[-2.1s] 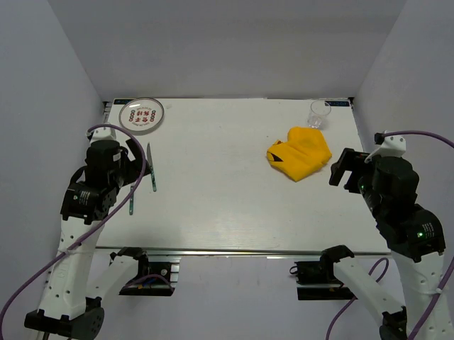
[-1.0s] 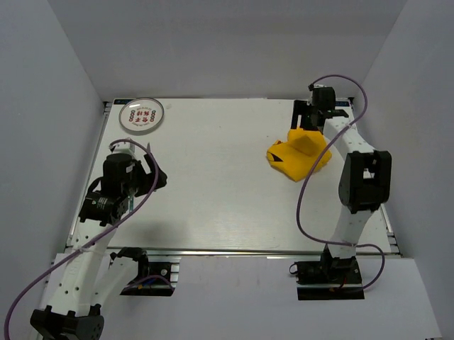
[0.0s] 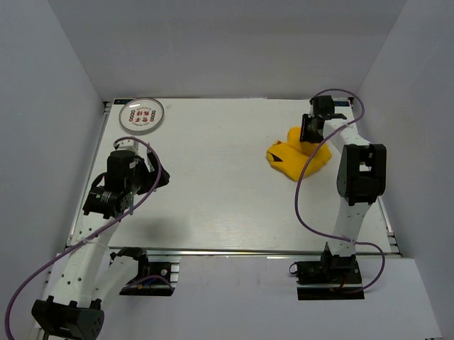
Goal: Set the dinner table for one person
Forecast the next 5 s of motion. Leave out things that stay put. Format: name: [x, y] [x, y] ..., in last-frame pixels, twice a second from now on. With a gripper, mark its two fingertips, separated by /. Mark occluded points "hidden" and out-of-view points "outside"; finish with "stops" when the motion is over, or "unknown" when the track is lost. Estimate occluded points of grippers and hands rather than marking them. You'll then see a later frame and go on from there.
yellow Pikachu placemat: [299, 153] [279, 150] [252, 146] [239, 142] [239, 142] [240, 141] [251, 149] [261, 160] [265, 172] stops
robot's left gripper: [146, 182]/[168, 174] [147, 182]/[168, 174] [144, 180]/[166, 172] [157, 177]/[177, 168] [182, 156]/[197, 143] [202, 157]/[209, 152] [209, 163]/[209, 163] [212, 192]/[230, 184] [192, 192]/[210, 182] [194, 177]/[204, 171] [198, 172]/[198, 172]
robot's right gripper: [302, 141]/[309, 141] [284, 122]/[284, 122] [262, 173]/[271, 173] [269, 176]/[283, 178] [257, 173]/[271, 181] [245, 180]/[248, 183] [273, 171]/[273, 171] [319, 189]/[319, 189] [318, 188]/[335, 205] [308, 189]/[325, 203] [300, 199]/[309, 217]

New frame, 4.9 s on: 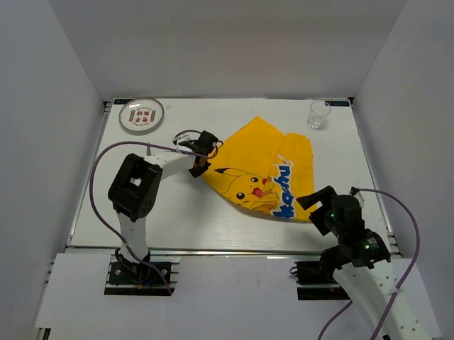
yellow Pikachu placemat: [264, 172] [264, 172] [264, 172] [264, 172] [264, 170] [262, 158] [257, 141] [259, 130] [250, 118] [239, 137] [238, 151]
robot's left gripper: [198, 172]/[198, 172] [199, 172]/[199, 172] [202, 168]/[202, 168] [203, 167]/[203, 167] [203, 165]/[203, 165] [200, 137]/[200, 137] [170, 100]/[170, 100] [196, 94]/[196, 94] [189, 70]/[189, 70] [177, 177]/[191, 170] [183, 144]/[202, 133]
robot's right gripper: [298, 199]/[310, 215] [300, 206]/[305, 227] [305, 215]/[306, 231] [308, 218]/[307, 225] [306, 218]/[306, 218] [327, 170]/[327, 170] [353, 133]/[353, 133] [318, 109]/[318, 109] [311, 70]/[311, 70] [285, 168]/[296, 173] [282, 153]/[299, 160]

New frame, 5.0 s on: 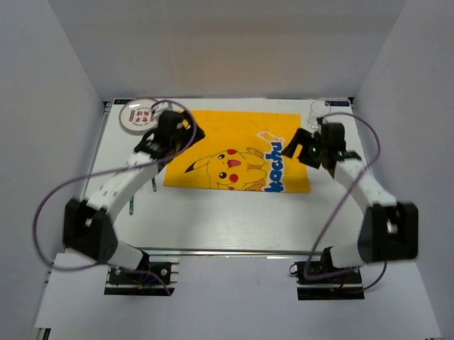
white plate with red print: [141, 115] [141, 115] [141, 115] [141, 115] [141, 115] [141, 115] [141, 115] [141, 115] [141, 115] [144, 113] [155, 101]
robot's left gripper: [183, 144]/[202, 133] [190, 174]/[209, 166] [193, 171]/[212, 164] [193, 171]/[212, 163] [192, 170]/[212, 163] [186, 149]/[206, 140] [139, 119]/[153, 103] [128, 129]/[136, 112] [126, 140]/[133, 125] [132, 126]/[133, 125] [137, 120]/[138, 119]
robot's right gripper: [282, 153]/[299, 159] [271, 162]/[290, 165] [276, 153]/[295, 156] [275, 149]/[294, 152] [275, 150]/[294, 152] [275, 132]/[295, 135] [274, 140]/[292, 141] [263, 166]/[275, 163] [264, 169]/[276, 165] [265, 171]/[278, 168] [267, 174]/[279, 171]

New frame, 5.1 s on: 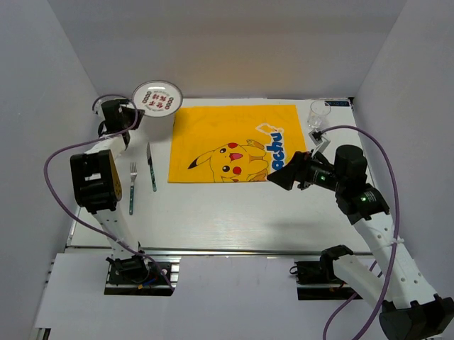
white plate with red print: [157, 98] [221, 121] [236, 139] stops
clear drinking glass: [319, 114] [319, 114] [319, 114] [319, 114] [319, 114] [319, 114] [319, 114] [319, 114] [319, 114] [319, 117] [291, 112]
robot's left gripper: [144, 112]/[144, 111] [214, 130]/[215, 129] [219, 145]/[220, 145] [218, 146]/[219, 146] [215, 142]/[220, 137] [199, 146]/[214, 135] [172, 143]/[193, 135] [159, 171]/[181, 166] stops
robot's right gripper: [268, 176]/[281, 172] [272, 178]/[287, 176] [275, 184]/[290, 183] [273, 189]/[288, 189] [272, 188]/[287, 188] [269, 176]/[285, 180] [300, 129]/[317, 142] [321, 100]/[337, 110] [326, 114]/[339, 123] [328, 119]/[329, 120] [301, 111]/[302, 111]

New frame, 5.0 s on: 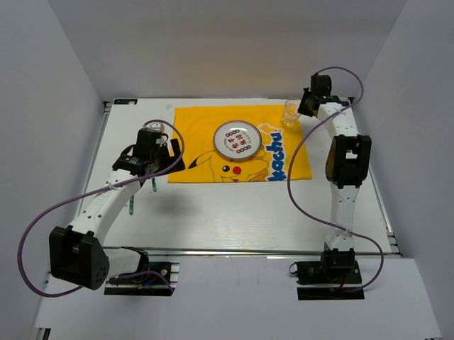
green-handled knife: [151, 167] [151, 167] [151, 167] [151, 167] [151, 167] [153, 164] [167, 129] [259, 137] [284, 145] [287, 151] [288, 150]
robot's left gripper: [161, 170]/[183, 165] [162, 170]/[184, 166] [160, 170]/[182, 165] [145, 176]/[167, 168] [144, 174]/[161, 168] [156, 175]/[156, 175] [170, 130]/[170, 130] [261, 149]/[261, 149] [287, 152]/[287, 152] [289, 161]/[289, 161] [290, 161]/[290, 161]
robot's right gripper: [301, 111]/[302, 111] [295, 106]/[296, 107] [282, 104]/[299, 107] [303, 70]/[325, 75] [280, 133]/[296, 133] [282, 138]/[298, 136] [287, 135]/[304, 135] [301, 121]/[322, 124] [304, 122]/[325, 125] [300, 125]/[321, 126] [297, 128]/[317, 130]

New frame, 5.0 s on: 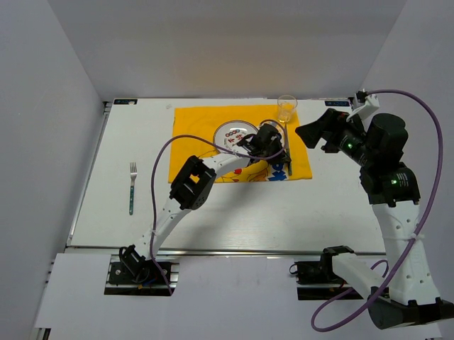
green-handled fork: [132, 188] [132, 188] [132, 188] [132, 188] [132, 188] [127, 186] [171, 135] [194, 144] stops
robot's left gripper: [290, 161]/[290, 161] [287, 162]/[295, 158] [260, 150]/[280, 143] [122, 179]/[139, 164] [122, 204]/[139, 192] [134, 198]/[134, 198] [173, 142]/[173, 142] [194, 159]/[194, 159] [193, 164]/[194, 164] stops
robot's right gripper: [297, 128]/[317, 130] [297, 129]/[317, 130] [298, 128]/[318, 129] [282, 143]/[297, 143] [278, 143]/[291, 142] [277, 144]/[290, 142] [279, 139]/[292, 138] stops

